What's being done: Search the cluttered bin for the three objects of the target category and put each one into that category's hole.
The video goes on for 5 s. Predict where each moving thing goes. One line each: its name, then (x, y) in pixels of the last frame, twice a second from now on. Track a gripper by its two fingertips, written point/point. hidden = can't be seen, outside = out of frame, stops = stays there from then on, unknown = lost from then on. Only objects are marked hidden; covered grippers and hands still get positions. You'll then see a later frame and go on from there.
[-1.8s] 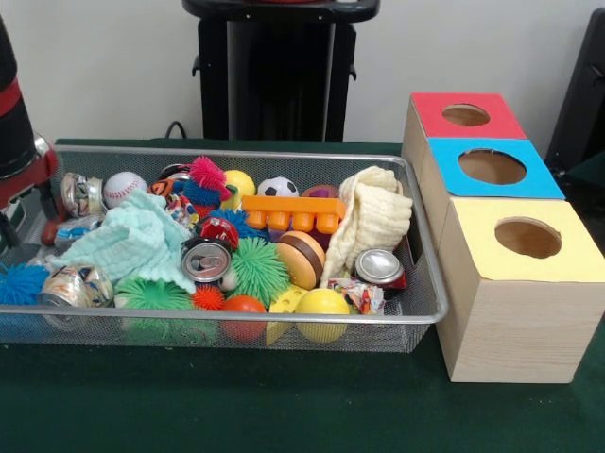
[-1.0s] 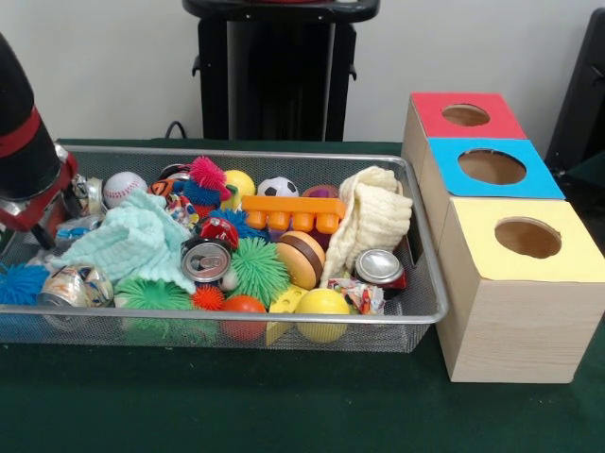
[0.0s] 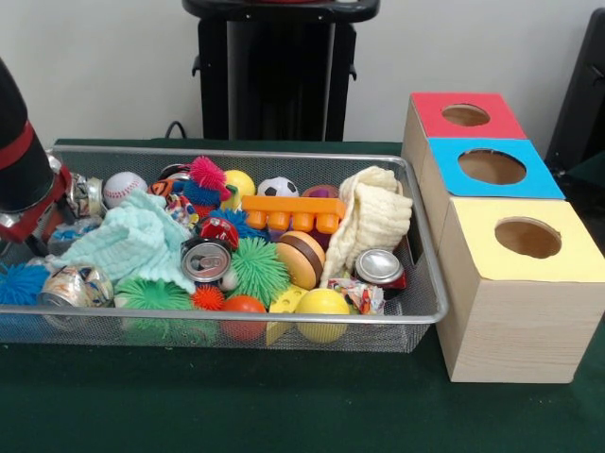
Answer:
crushed clear plastic bottle: (74, 236) (77, 233) (80, 230) (81, 228) (80, 224) (83, 188) (116, 147) (206, 142) (324, 176) (427, 139) (460, 100)
gripper: (65, 232)/(46, 258) (74, 226)/(57, 252) (80, 226)/(64, 252) (78, 233)/(69, 247) (74, 229)/(65, 242) (66, 201)/(56, 215) (91, 146)/(81, 160) (179, 142)/(170, 156) (301, 186)/(292, 199) (412, 150)/(405, 162) (444, 96)/(438, 105)

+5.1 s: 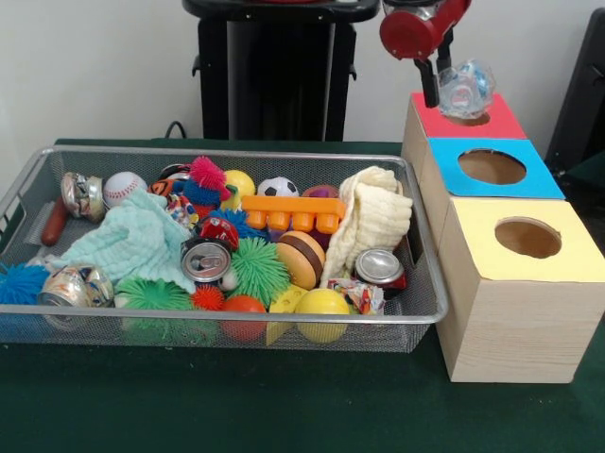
crushed clear plastic bottle: (465, 90) (482, 125) (502, 159) (490, 160) (490, 169) hidden hidden hidden hidden hidden hidden
gripper: (444, 92)/(438, 102) (459, 124)/(453, 131) (477, 154)/(473, 158) (462, 160)/(462, 160) (463, 156)/(453, 165) (459, 147)/(441, 162) (461, 125)/(441, 139) (425, 120)/(400, 132) (395, 116)/(367, 127) (387, 114)/(360, 125) (377, 114)/(349, 125)

